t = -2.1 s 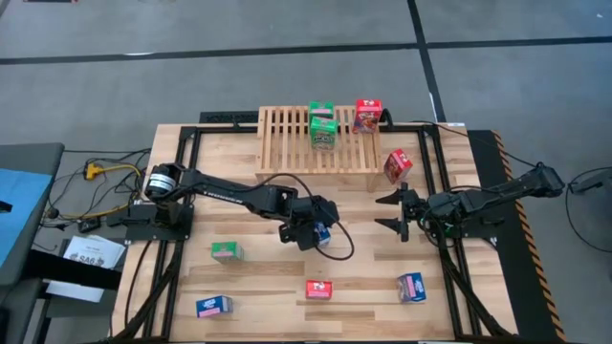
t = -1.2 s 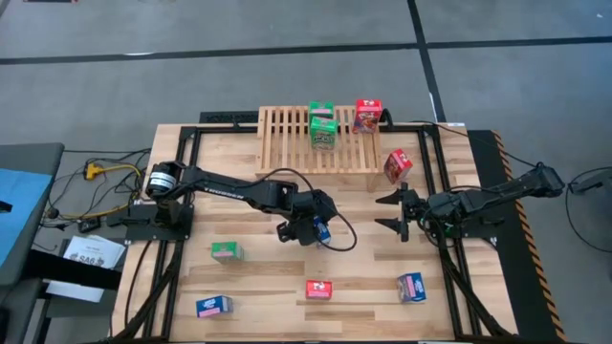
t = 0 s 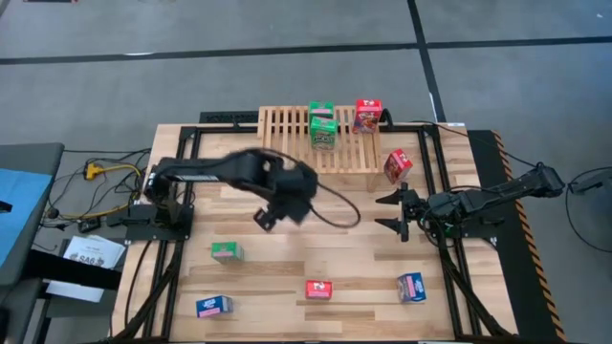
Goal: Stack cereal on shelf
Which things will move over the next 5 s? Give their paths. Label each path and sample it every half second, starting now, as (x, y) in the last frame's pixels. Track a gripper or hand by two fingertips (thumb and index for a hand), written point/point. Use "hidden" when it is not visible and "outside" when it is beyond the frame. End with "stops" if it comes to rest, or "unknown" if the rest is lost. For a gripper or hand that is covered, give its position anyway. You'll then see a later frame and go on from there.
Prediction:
blue cereal box: (299, 207) (288, 139) (284, 122) (282, 117) (280, 114) stops
hand on the left: outside outside outside outside (232, 339)/(229, 321) (216, 341)/(212, 329) outside outside outside outside outside
robot's left gripper: (301, 196)/(294, 205) (281, 121)/(279, 133) (280, 104)/(280, 114) (278, 101)/(278, 111) (277, 99)/(278, 113) (269, 92)/(271, 107) (263, 133)/(263, 149) (241, 175)/(240, 190) (221, 210)/(220, 226) (223, 224)/(223, 246) (224, 230)/(225, 257)

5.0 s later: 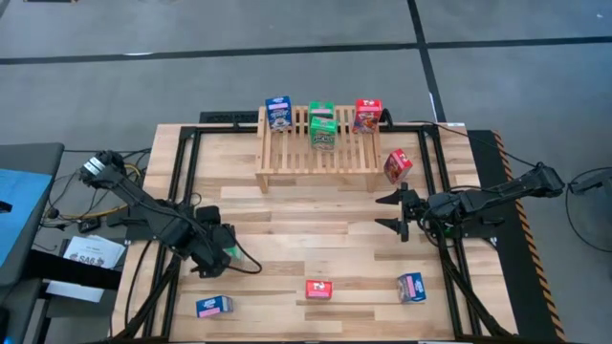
green cereal box: (228, 252) (228, 252) (228, 252) (229, 252) (248, 237) (269, 214) (300, 168) (316, 156) (320, 157) stops
robot's left gripper: (224, 230)/(225, 257) (230, 232)/(231, 259) (231, 238)/(232, 259) (234, 246)/(233, 258) (240, 243)/(239, 254) (269, 199)/(267, 210) (293, 157)/(292, 169) (309, 145)/(308, 157) (320, 147)/(318, 158) (320, 143)/(318, 155) (322, 137)/(319, 154)

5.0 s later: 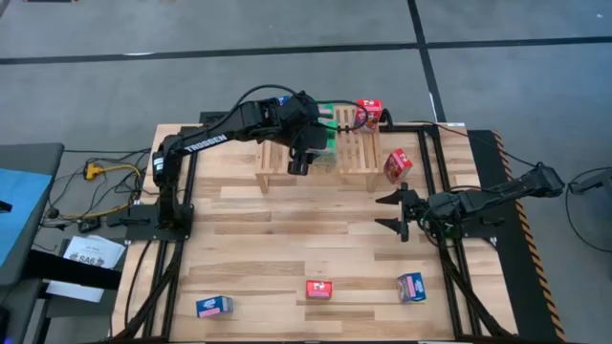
robot's left gripper: (322, 137)/(319, 154) (320, 132)/(318, 149) (313, 141)/(311, 159) (297, 180)/(294, 197) (295, 224)/(291, 241) (299, 248)/(294, 270) (311, 269)/(305, 291) (314, 276)/(308, 299) (321, 280)/(315, 302) stops

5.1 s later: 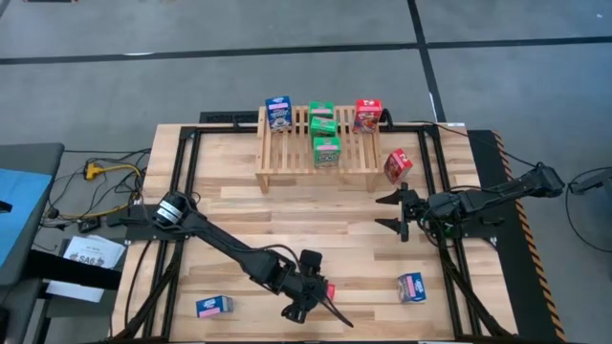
red cereal box: (321, 290) (328, 271) (333, 248) (337, 232) (344, 230) (352, 221) (357, 214) (359, 214) (361, 213) (365, 201) (373, 172)
robot's left gripper: (324, 281)/(319, 298) (330, 265)/(328, 274) (333, 242)/(329, 252) (335, 224)/(333, 234) (341, 224)/(340, 235) (350, 212)/(349, 222) (360, 206)/(359, 216) (360, 205)/(360, 215) (360, 205)/(360, 217) (348, 189)/(348, 210) (311, 178)/(312, 199)
robot's right gripper: (374, 220)/(376, 201) (374, 220)/(376, 201) (374, 220)/(376, 201) (375, 221)/(375, 199) (374, 216)/(375, 199) (380, 214)/(378, 191) (369, 219)/(368, 195) (362, 220)/(361, 202) (361, 216)/(361, 205) (362, 214)/(361, 202) (371, 176)/(374, 165)

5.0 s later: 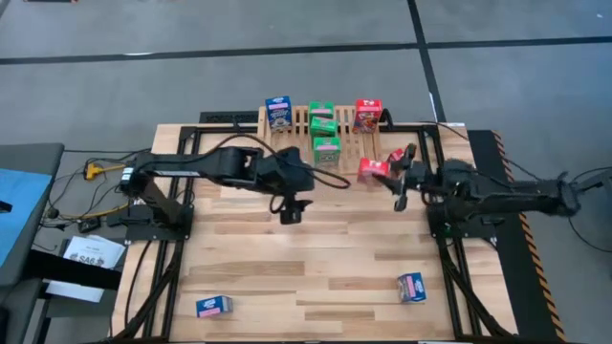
red cereal box: (373, 172) (381, 148) (372, 143) (363, 139) stops
robot's left gripper: (311, 178)/(312, 199) (297, 177)/(299, 198) (296, 177)/(298, 198) (296, 177)/(298, 198) (282, 174)/(283, 195) (248, 180)/(249, 200) (234, 189)/(235, 207) (238, 191)/(240, 208) stops
robot's right gripper: (371, 176)/(374, 165) (382, 149)/(383, 139) (372, 143)/(372, 134) (364, 137)/(365, 128) stops

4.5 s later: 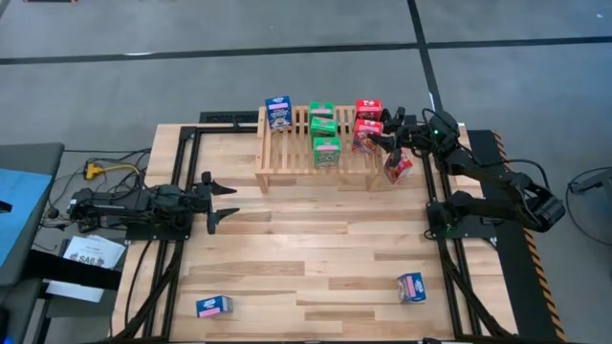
robot's right gripper: (367, 136)/(368, 128) (367, 136)/(368, 128) (367, 138)/(368, 128) (367, 138)/(370, 126) (377, 144)/(380, 131) (376, 162)/(377, 149) (359, 168)/(362, 155) (355, 163)/(361, 151) (357, 158)/(364, 146) (360, 157)/(367, 146) (377, 164)/(386, 152)

